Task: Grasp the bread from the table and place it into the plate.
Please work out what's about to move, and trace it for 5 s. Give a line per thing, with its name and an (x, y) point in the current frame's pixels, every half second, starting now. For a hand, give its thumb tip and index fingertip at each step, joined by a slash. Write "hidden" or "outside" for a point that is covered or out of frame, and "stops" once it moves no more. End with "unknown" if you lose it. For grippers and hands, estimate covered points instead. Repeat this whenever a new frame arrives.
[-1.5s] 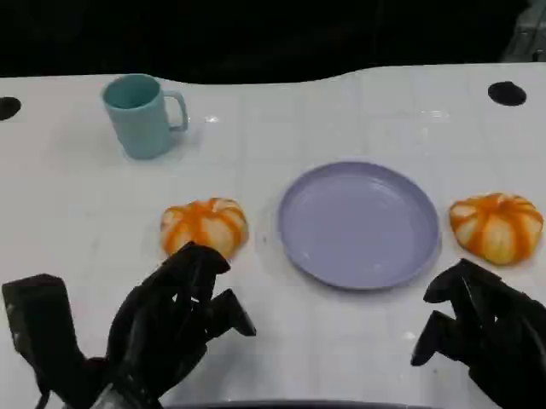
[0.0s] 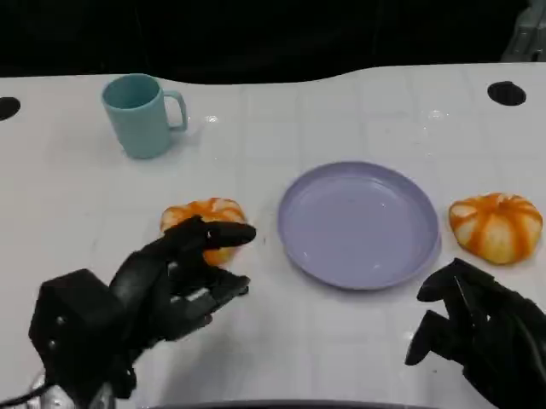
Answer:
orange striped bread roll: (204, 233) (204, 233) (204, 233) (204, 233) (204, 233) (210, 231) (221, 233) (221, 219) (249, 176) (301, 167) (357, 167)
left black robot hand: (247, 280)/(253, 232) (221, 297)/(241, 215) (208, 294)/(232, 204) (205, 279)/(225, 199) (200, 264)/(218, 198) (205, 259)/(216, 205) (215, 258)/(226, 208) (219, 247)/(223, 201) (249, 205)/(248, 160) (298, 194)/(300, 149) (349, 193)/(357, 146)

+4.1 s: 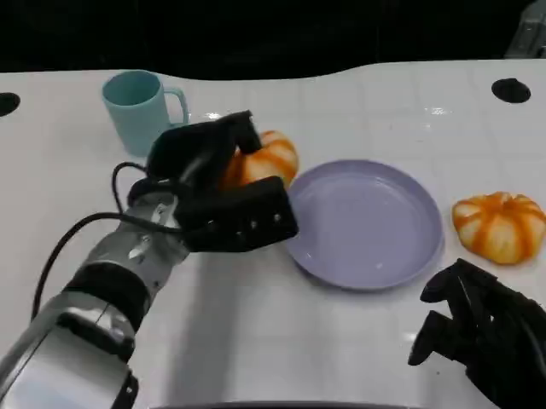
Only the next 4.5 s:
orange striped bread roll: (256, 166) (312, 167) (357, 172) (363, 198) (363, 228) (343, 235) stops
left black robot hand: (257, 195)/(254, 151) (308, 194)/(311, 148) (350, 197)/(359, 150) (355, 217)/(370, 169) (357, 225)/(366, 171) (353, 197)/(364, 143) (339, 165)/(353, 121) (309, 189)/(313, 141) (279, 271)/(259, 203) (262, 313)/(232, 247)
right black robot hand: (410, 363)/(422, 298) (407, 366)/(418, 301) (404, 369)/(415, 304) (403, 371)/(413, 306) (403, 371)/(413, 307) (404, 370)/(415, 305) (404, 368)/(415, 302) stops

